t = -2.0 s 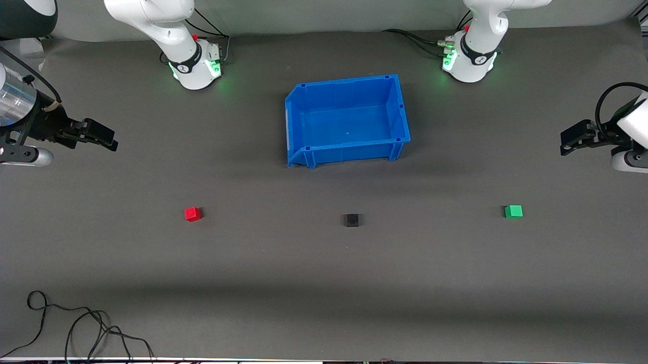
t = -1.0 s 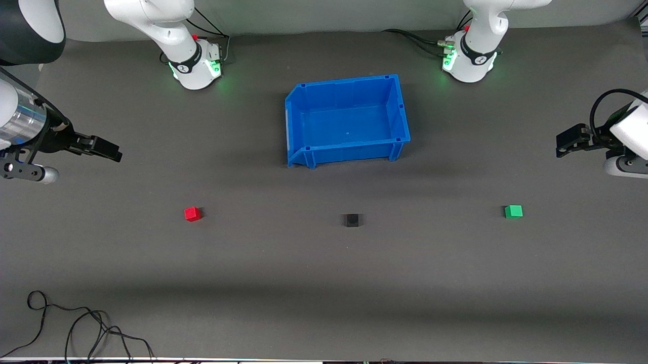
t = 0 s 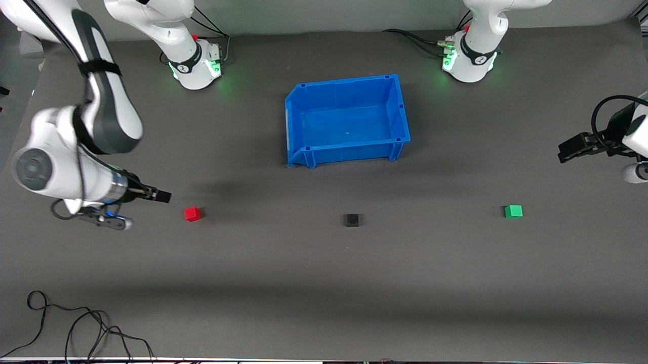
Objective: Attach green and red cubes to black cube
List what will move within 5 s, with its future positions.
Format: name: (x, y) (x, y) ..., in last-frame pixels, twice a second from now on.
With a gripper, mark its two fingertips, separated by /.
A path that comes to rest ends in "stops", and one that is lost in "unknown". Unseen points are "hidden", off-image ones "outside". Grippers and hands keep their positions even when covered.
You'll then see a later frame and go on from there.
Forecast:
red cube: (192, 214) (192, 214) (192, 214) (192, 213) (193, 212) (193, 211) (190, 214) (187, 223) (236, 233) (293, 240) (316, 236)
green cube: (513, 211) (513, 211) (513, 211) (513, 211) (513, 211) (513, 211) (513, 212) (513, 212) (514, 214) (515, 219) (498, 222)
robot's left gripper: (561, 159)/(604, 153) (562, 166)/(592, 140) (562, 195)/(571, 161) (568, 217)/(560, 185) (549, 217)/(538, 189) (536, 217)/(525, 191) (530, 223)/(521, 198) (528, 231)/(519, 206) (520, 232)/(514, 208) (517, 226)/(514, 216) (519, 231)/(516, 220)
robot's right gripper: (142, 190)/(170, 198) (167, 202)/(191, 208) (171, 209)/(195, 214) (174, 213)/(199, 217) (182, 213)/(205, 216) (186, 216)/(199, 218) (183, 217)/(193, 219) (176, 224)/(185, 231) (232, 232)/(235, 243) (288, 236)/(289, 247) (320, 233)/(319, 245)

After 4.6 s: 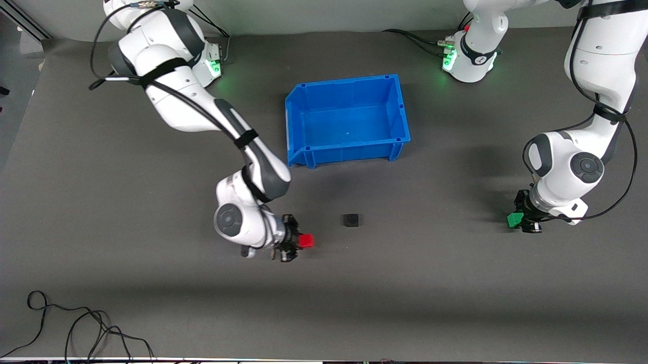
red cube: (306, 241) (319, 235) (333, 228) (336, 226) stops
green cube: (515, 219) (493, 223) (471, 227) (439, 224) (405, 219) (382, 216) (373, 215) (367, 216) stops
robot's left gripper: (517, 226)/(515, 216) (516, 233)/(513, 222) (477, 235)/(474, 224) (435, 227)/(433, 216) (403, 221)/(402, 210) (384, 222)/(383, 212) (371, 222)/(370, 212) (369, 224)/(368, 214) (364, 225)/(363, 211) (368, 236)/(367, 210) (400, 260)/(395, 231)
robot's right gripper: (300, 237)/(299, 248) (322, 231)/(321, 243) (329, 224)/(329, 235) (335, 218)/(334, 229) stops

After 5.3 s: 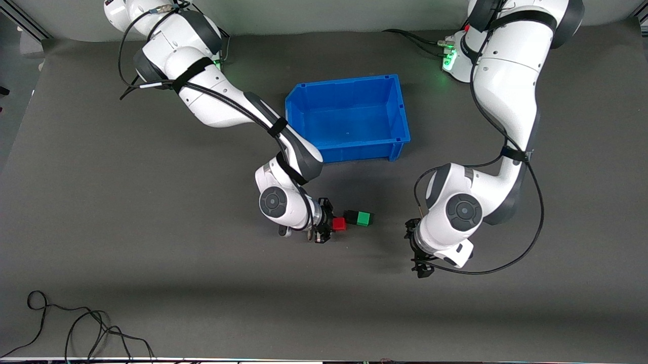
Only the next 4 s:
robot's left gripper: (414, 268)/(407, 239) (414, 267)/(407, 238) (427, 272)/(422, 241) (495, 263)/(501, 230) (535, 240)/(553, 210) (553, 220)/(577, 190) (547, 195)/(576, 168) (556, 179)/(599, 173) (545, 170)/(591, 167)
robot's right gripper: (334, 219)/(333, 231) (330, 216)/(328, 242) (308, 225)/(308, 254) (266, 217)/(275, 247) (206, 202)/(226, 226) (136, 188)/(164, 201) (89, 165)/(123, 170) (79, 160)/(114, 164) (80, 153)/(116, 156)

